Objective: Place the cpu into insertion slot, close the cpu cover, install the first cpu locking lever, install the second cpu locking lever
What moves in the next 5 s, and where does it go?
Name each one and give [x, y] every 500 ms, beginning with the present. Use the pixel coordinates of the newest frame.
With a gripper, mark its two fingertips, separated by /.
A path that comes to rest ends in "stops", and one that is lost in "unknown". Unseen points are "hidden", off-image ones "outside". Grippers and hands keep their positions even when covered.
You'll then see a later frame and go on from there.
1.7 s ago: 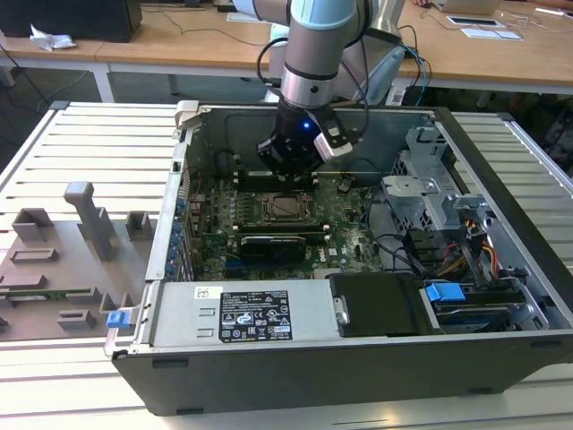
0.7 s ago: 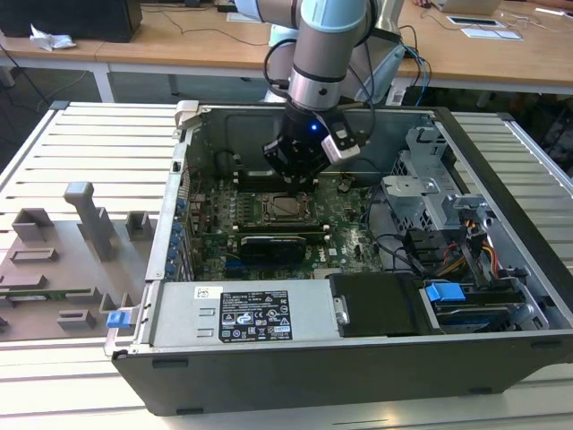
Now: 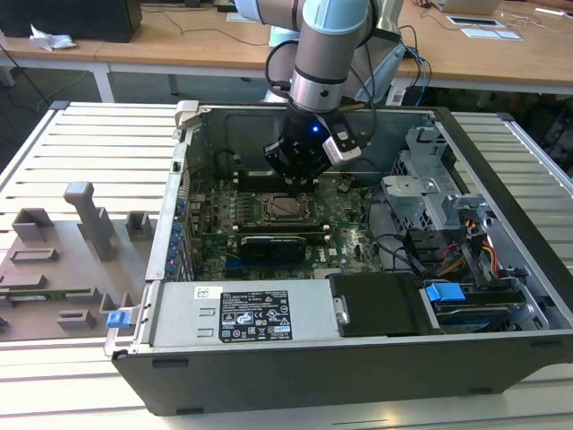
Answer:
gripper: [294, 194]/[293, 194] [294, 192]/[293, 192] [294, 191]/[294, 191] [295, 195]/[294, 195] [295, 200]/[295, 200] [295, 201]/[295, 201] [296, 196]/[296, 196] [297, 190]/[296, 190] [297, 184]/[297, 184] [298, 178]/[298, 178] [299, 174]/[298, 174]

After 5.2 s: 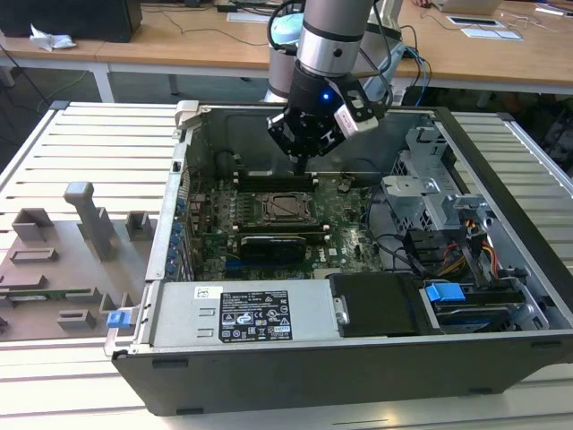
gripper: [299, 174]/[298, 174] [298, 178]/[298, 178] [296, 184]/[295, 184] [296, 185]/[295, 185] [296, 185]/[295, 185] [296, 185]/[295, 185] [304, 185]/[304, 185] [311, 185]/[311, 186] [311, 187]/[311, 187] [310, 192]/[310, 192] [303, 194]/[303, 194]

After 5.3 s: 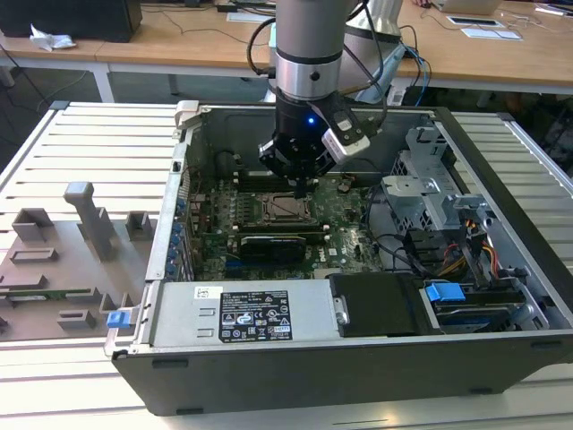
gripper: [300, 196]/[300, 196] [299, 198]/[298, 198] [298, 203]/[297, 203] [296, 209]/[296, 209] [287, 215]/[287, 215] [276, 221]/[275, 221] [270, 223]/[269, 223] [266, 224]/[266, 224] [263, 224]/[262, 224] stops

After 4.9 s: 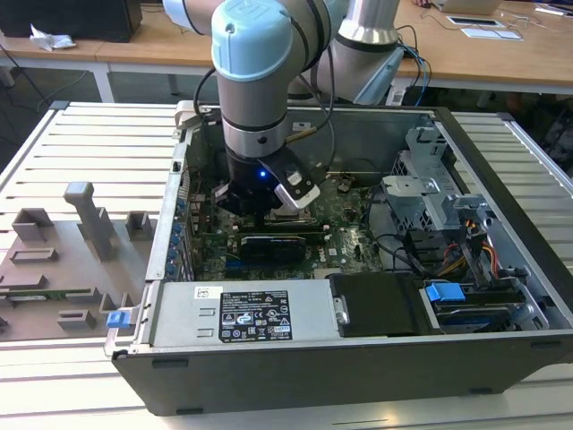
gripper: [260, 224]/[260, 224] [260, 224]/[260, 224] [260, 224]/[260, 225] [260, 225]/[260, 225] [260, 222]/[260, 222] [260, 221]/[259, 221] [260, 220]/[259, 220] [260, 216]/[259, 216] [261, 215]/[261, 215] [263, 214]/[263, 214] [269, 210]/[268, 211]

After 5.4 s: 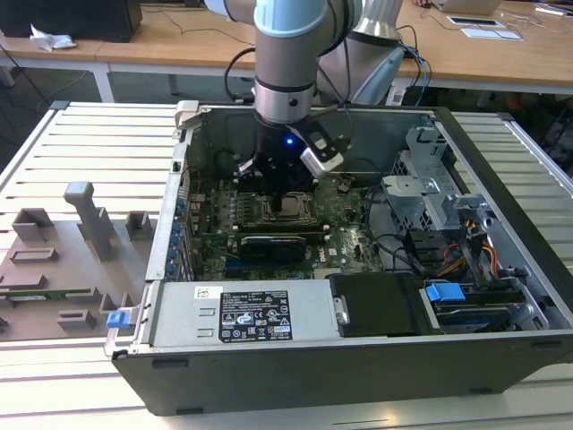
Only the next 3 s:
gripper: [278, 209]/[277, 209] [288, 208]/[288, 208] [290, 203]/[290, 203] [291, 200]/[290, 200] stops

